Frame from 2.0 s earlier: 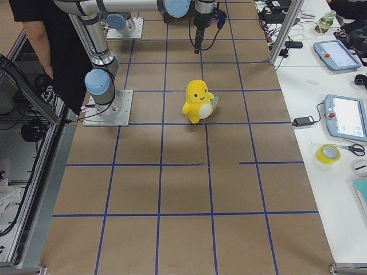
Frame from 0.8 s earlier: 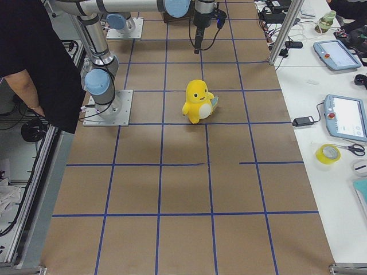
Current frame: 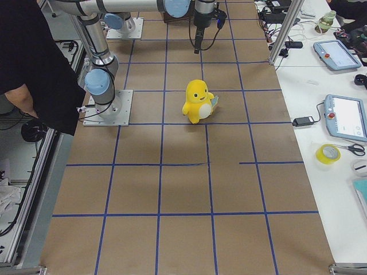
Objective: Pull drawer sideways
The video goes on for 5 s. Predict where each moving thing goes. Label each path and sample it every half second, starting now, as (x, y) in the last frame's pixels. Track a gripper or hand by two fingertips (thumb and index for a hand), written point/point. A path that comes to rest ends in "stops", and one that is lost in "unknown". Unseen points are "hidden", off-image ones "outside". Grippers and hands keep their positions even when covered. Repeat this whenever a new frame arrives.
human hand: (37, 116)/(38, 119) (39, 115)/(40, 119) (41, 115)/(42, 118) (41, 115)/(42, 118) (39, 115)/(40, 118) (36, 115)/(37, 119) (43, 105)/(44, 108) (50, 94)/(50, 97) (54, 82)/(54, 85) (55, 69)/(55, 73) (50, 67)/(50, 71)
robot's left gripper: outside/(197, 4) outside/(192, 4) outside/(191, 4) outside/(192, 3) outside/(192, 3) outside/(191, 1) stops

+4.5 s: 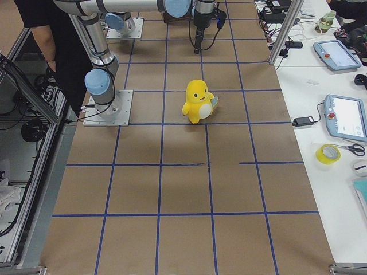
human hand: (56, 69)/(56, 73) (51, 67)/(51, 71) (46, 65)/(46, 69) (45, 66)/(45, 70) (49, 68)/(49, 72) (52, 69)/(52, 72) (52, 68)/(52, 73) (50, 68)/(50, 72) stops

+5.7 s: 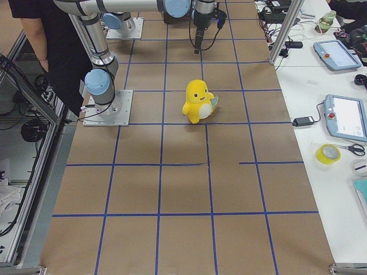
human hand: (48, 69)/(48, 73) (48, 68)/(48, 72) (48, 69)/(48, 73) (48, 71)/(49, 75) (49, 73)/(49, 77) (50, 82)/(51, 86) (53, 97)/(54, 101) (53, 103)/(54, 107) (47, 86)/(48, 90) (43, 73)/(44, 77) (45, 66)/(46, 70)
robot's left gripper: outside/(194, 2) outside/(193, 3) outside/(194, 2) outside/(194, 2) outside/(194, 2) outside/(195, 3) outside/(196, 2) (197, 0)/(196, 2) outside/(197, 5) outside/(196, 10) outside/(193, 11)

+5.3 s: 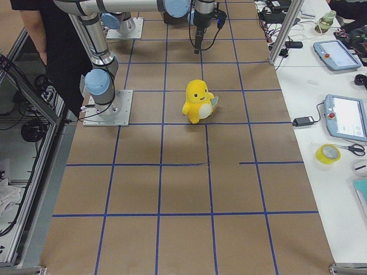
human hand: (46, 62)/(46, 65) (47, 63)/(48, 67) (48, 67)/(49, 71) (48, 76)/(49, 80) (46, 81)/(46, 85) (44, 82)/(44, 86) (43, 82)/(44, 86) (43, 82)/(43, 86) (44, 82)/(44, 86) (45, 82)/(46, 86) (47, 82)/(48, 86)
robot's left gripper: outside/(192, 10) (193, 0)/(191, 8) (192, 1)/(191, 6) outside/(191, 5) outside/(191, 3) outside/(191, 3) outside/(191, 3) outside/(191, 3) stops

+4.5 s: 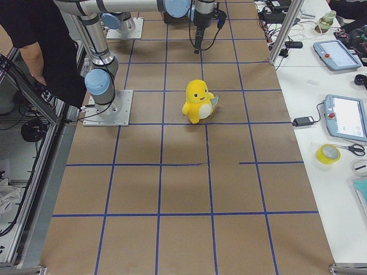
human hand: (45, 82)/(46, 86) (47, 82)/(47, 86) (56, 67)/(58, 71) (65, 52)/(67, 57) (65, 49)/(67, 53) (65, 45)/(67, 50) (66, 44)/(68, 48) stops
robot's left gripper: outside/(192, 3) outside/(194, 3) (195, 1)/(195, 3) (195, 2)/(195, 4) outside/(195, 8) outside/(195, 10) outside/(194, 9) outside/(194, 9) outside/(194, 6) stops

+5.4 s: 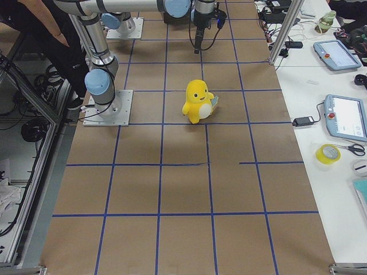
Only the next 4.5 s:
human hand: (67, 42)/(69, 47) (65, 48)/(67, 52) (71, 58)/(73, 63) (81, 71)/(84, 76) (74, 76)/(77, 80) (66, 79)/(68, 83) (59, 82)/(61, 86) (59, 82)/(62, 86) (58, 85)/(61, 89) (56, 90)/(58, 94)
robot's left gripper: (194, 2)/(194, 4) (195, 3)/(195, 5) (195, 3)/(195, 5) (196, 4)/(196, 7) (196, 4)/(196, 7) (197, 4)/(197, 7) (197, 4)/(197, 7) (197, 3)/(197, 9) (198, 2)/(198, 10) (198, 6)/(198, 14)

